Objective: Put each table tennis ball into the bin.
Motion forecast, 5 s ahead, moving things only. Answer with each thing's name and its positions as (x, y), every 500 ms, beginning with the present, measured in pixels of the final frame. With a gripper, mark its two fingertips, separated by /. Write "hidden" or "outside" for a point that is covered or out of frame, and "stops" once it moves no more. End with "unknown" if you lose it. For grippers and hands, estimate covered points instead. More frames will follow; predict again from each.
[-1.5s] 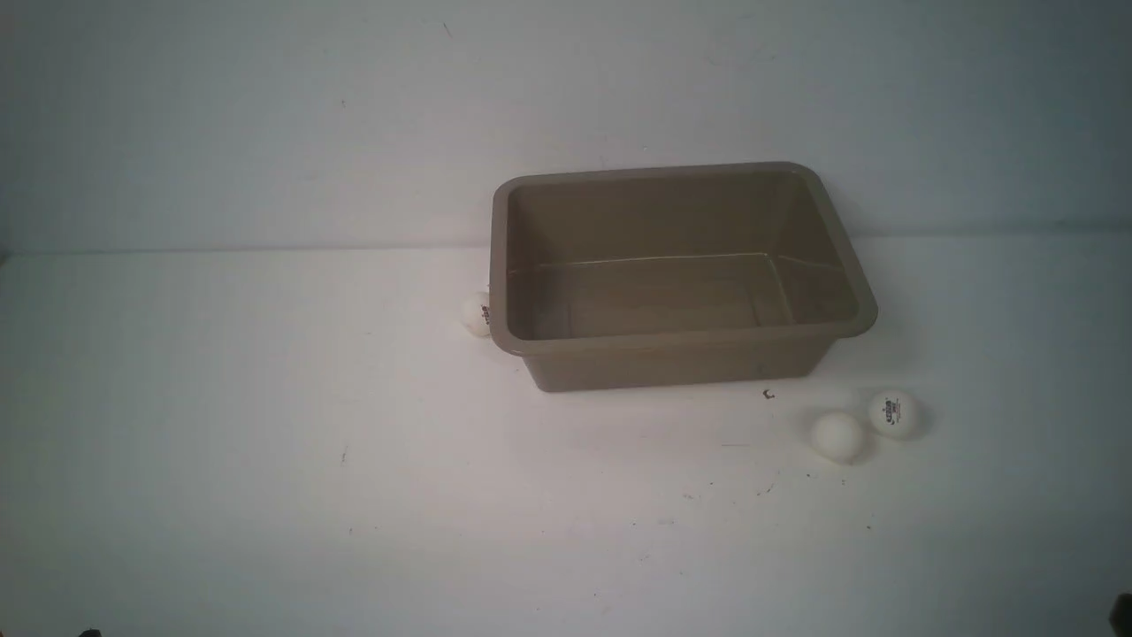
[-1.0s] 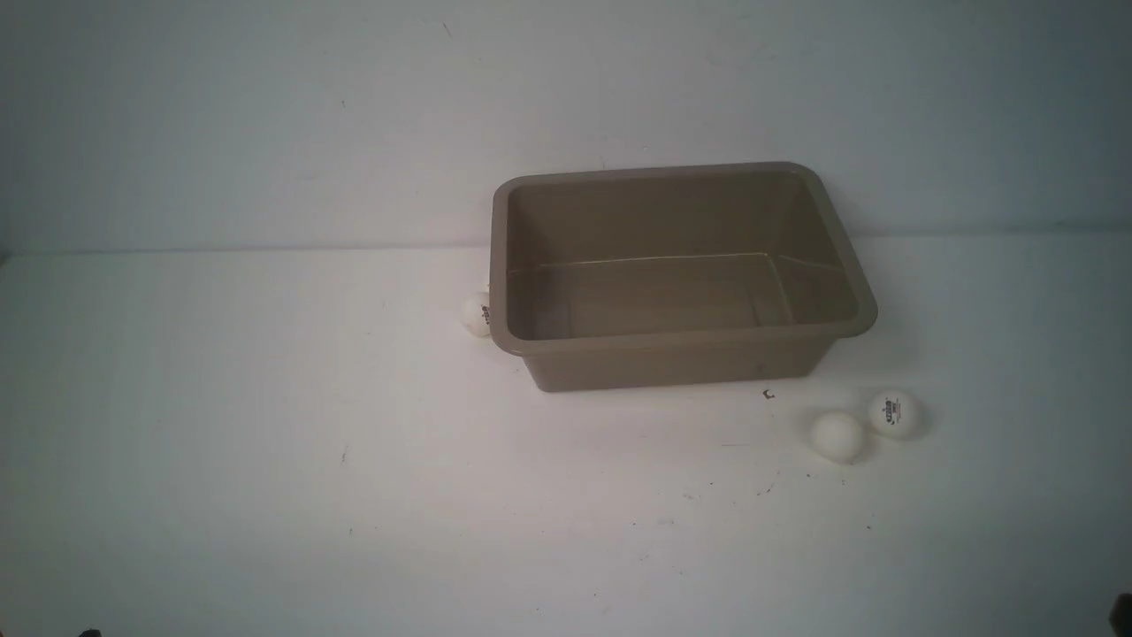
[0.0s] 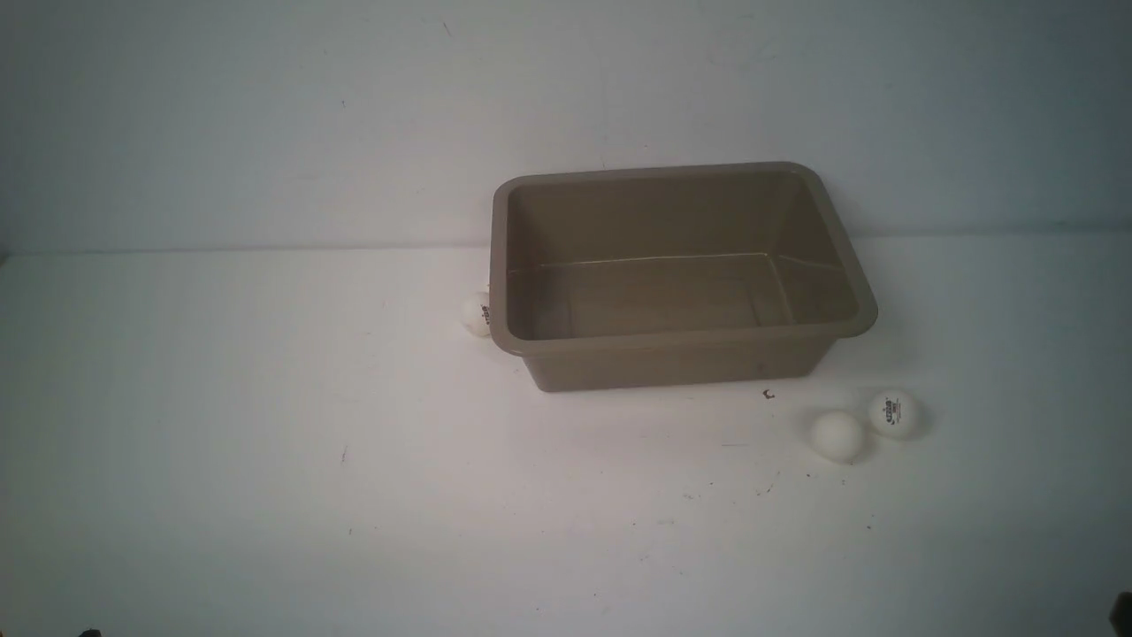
robot's left gripper: outside outside outside outside outside (49, 618)/(109, 604) (75, 580)/(84, 548) (114, 548)/(176, 580) (106, 504)/(180, 542) (96, 459)/(172, 499) (85, 428)/(163, 464)
robot's right gripper: outside outside outside outside outside outside outside outside outside (944, 307)/(1016, 286) (935, 332)/(1003, 309)

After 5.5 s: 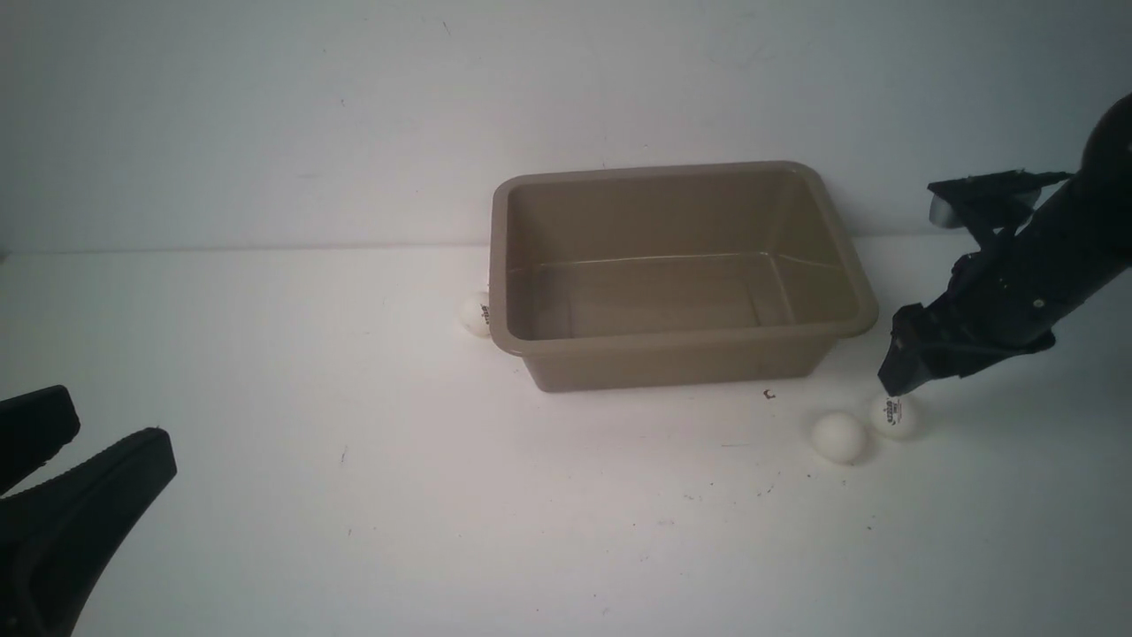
tan plastic bin: (679, 276) (679, 276) (679, 276) (651, 282) (640, 285) stops
white table tennis ball: (895, 414) (895, 414) (904, 410) (903, 213) (824, 182) (755, 262) (741, 320) (745, 297) (748, 296) (743, 308) (745, 320)
white table tennis ball: (483, 315) (483, 315) (483, 315) (454, 321) (413, 333) (366, 349) (335, 368) (313, 384) (309, 407) (317, 427) (324, 439)
white table tennis ball: hidden hidden hidden (432, 280) (389, 280) (325, 280) (274, 282) (228, 283) (198, 287) (181, 294) (164, 304)
robot's right gripper: (890, 382)/(947, 367) (879, 407)/(927, 394) (879, 407)/(913, 397) (888, 181)/(925, 170) (776, 177)/(808, 162) (734, 244)/(763, 229) (733, 225)/(784, 195) (853, 147)/(922, 108) (857, 252)/(925, 220) (836, 403)/(894, 372) (821, 443)/(874, 413)

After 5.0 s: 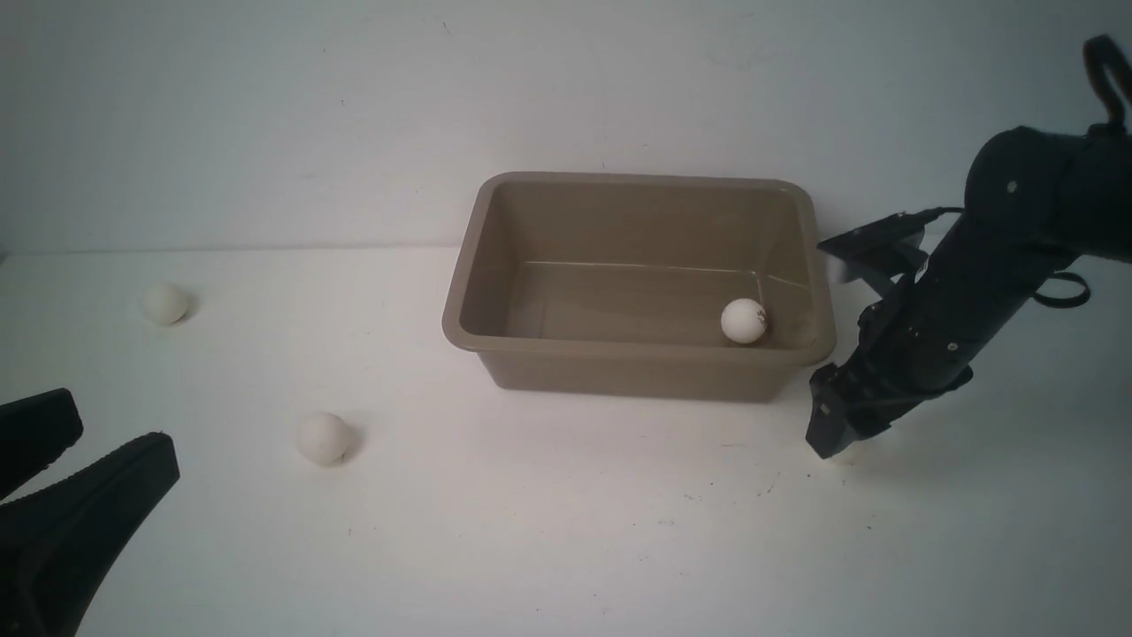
white table tennis ball: (845, 441) (842, 439) (838, 439) (853, 412) (850, 333) (765, 262) (656, 300) (547, 338) hidden hidden hidden
white table tennis ball: (164, 304) (151, 318) (132, 335) (114, 356) (102, 376) (97, 388) (96, 393) (96, 397) hidden (96, 398) (96, 398)
robot's left gripper: (80, 416)/(160, 454) (81, 416)/(160, 454) (81, 416)/(160, 454) (91, 428)/(169, 467) (91, 428)/(169, 467) (91, 428)/(169, 467) (95, 431)/(172, 471) (110, 449)/(185, 491) (189, 443)/(250, 469) (248, 343)/(298, 365) (292, 397)/(333, 410)
robot's right gripper: (821, 443)/(874, 413) (811, 446)/(862, 416) (818, 441)/(851, 422) (818, 449)/(849, 432) (868, 330)/(902, 306) (759, 254)/(790, 236) (694, 232)/(720, 213) (687, 166)/(732, 133) outside outside outside

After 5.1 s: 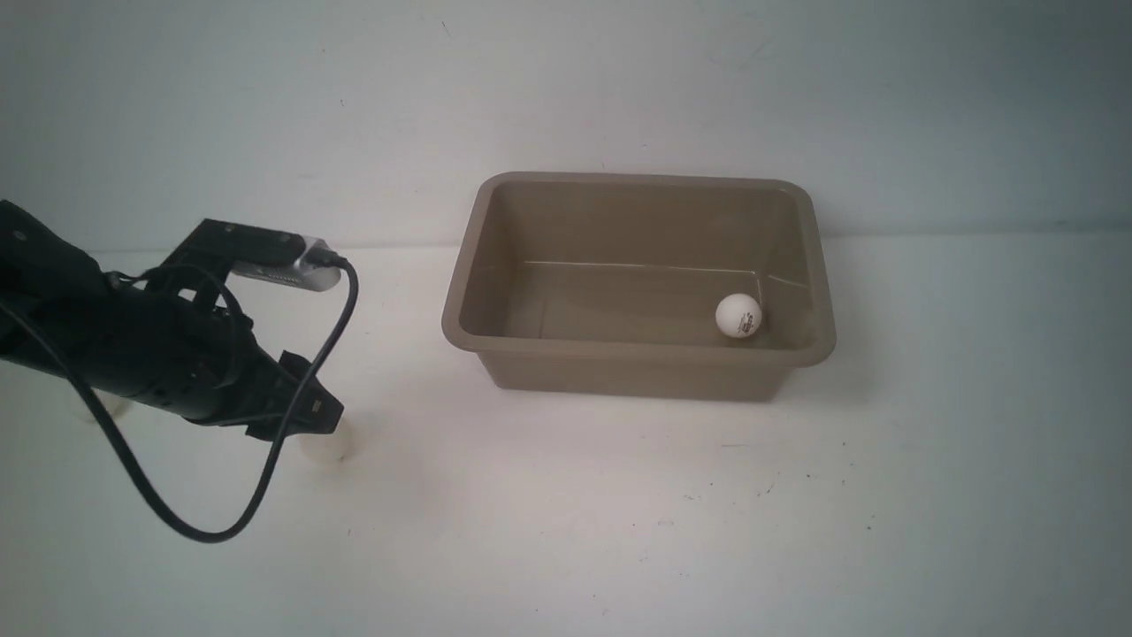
white table tennis ball: hidden hidden (602, 354) (593, 354) (587, 354) (591, 354) (607, 355) (602, 355) (589, 354) (579, 354) (577, 354)
white table tennis ball: (327, 439) (326, 439) (331, 436) (349, 427) (384, 262) (507, 236) (543, 292) (536, 300) (530, 289) (525, 291) (522, 319)
robot's left gripper: (293, 403)/(334, 416) (293, 406)/(339, 420) (297, 426)/(346, 437) (332, 418)/(365, 425) (370, 253)/(401, 261) (531, 229)/(558, 242) (541, 229)/(584, 246) (237, 178)/(293, 193) (60, 279)/(128, 301) (30, 345)/(97, 357) (57, 398)/(114, 410)

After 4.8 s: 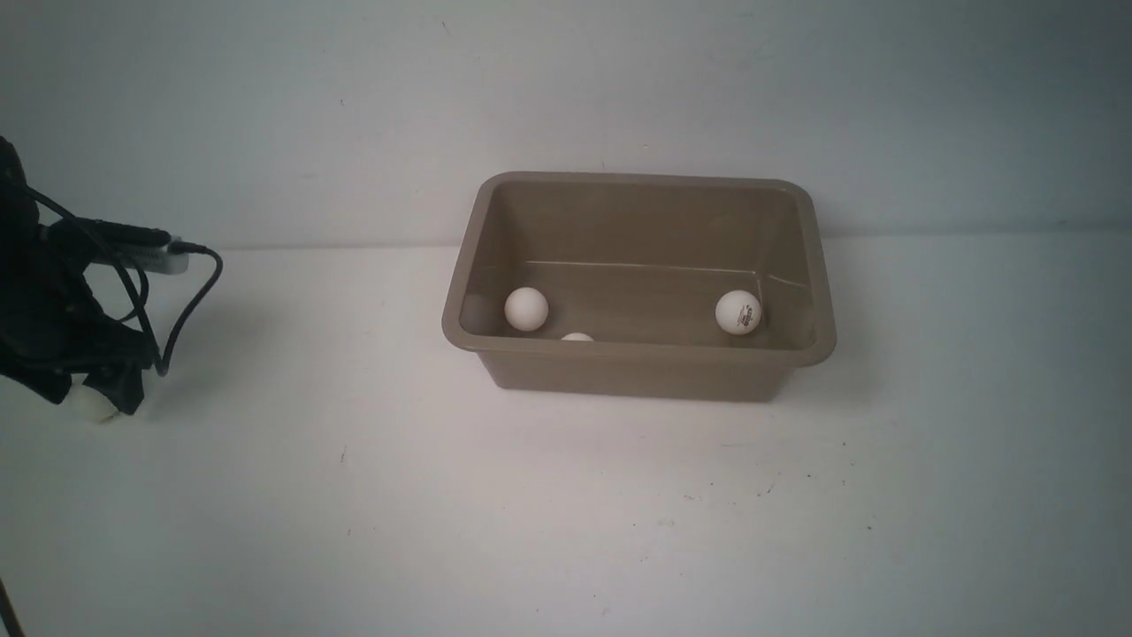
white table tennis ball: (525, 310) (516, 336) (515, 338) (516, 338) (522, 328) (531, 311) stops
white table tennis ball: (96, 398) (129, 356) (411, 277) (629, 251) (712, 277) (738, 267) stops
robot's left gripper: (63, 387)/(124, 398) (121, 352)/(162, 358) (475, 159)/(501, 176) (593, 279)/(620, 312) (418, 88)/(473, 132) outside outside outside outside outside outside
robot's right gripper: outside outside outside outside outside outside outside outside (1103, 450)/outside (1060, 524)/outside (1091, 602)/outside

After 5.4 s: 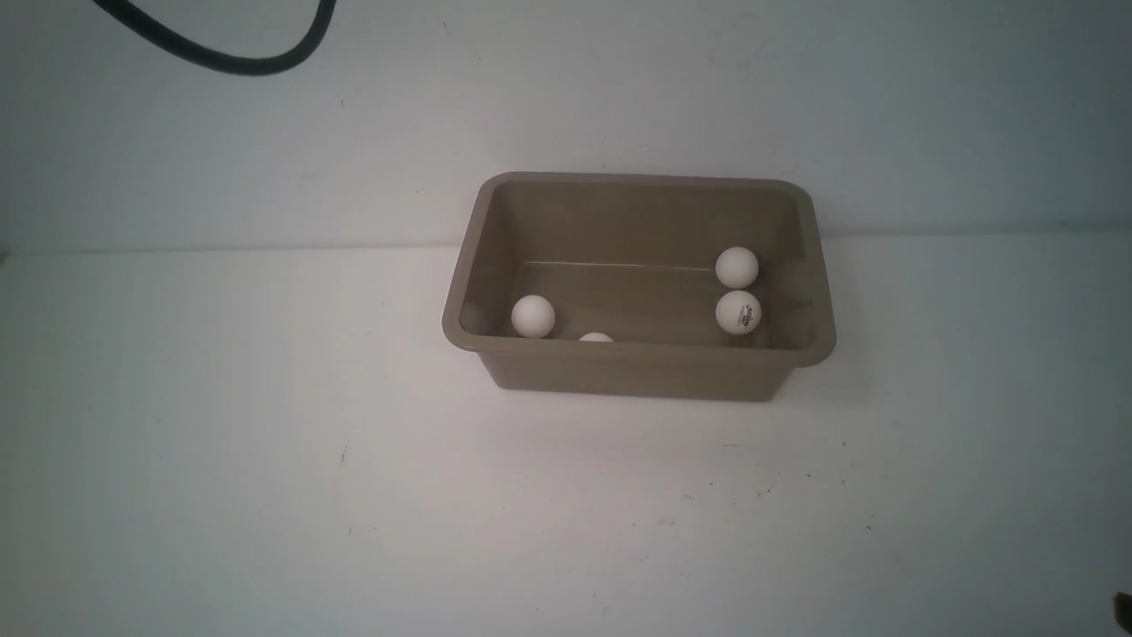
robot's left gripper: outside outside outside outside outside (411, 143)/(472, 174) (71, 455)/(167, 461) outside/(73, 558) outside/(61, 557) outside/(43, 549) outside/(51, 578)
robot's right gripper: outside/(1122, 615) outside outside outside/(1117, 628) stops

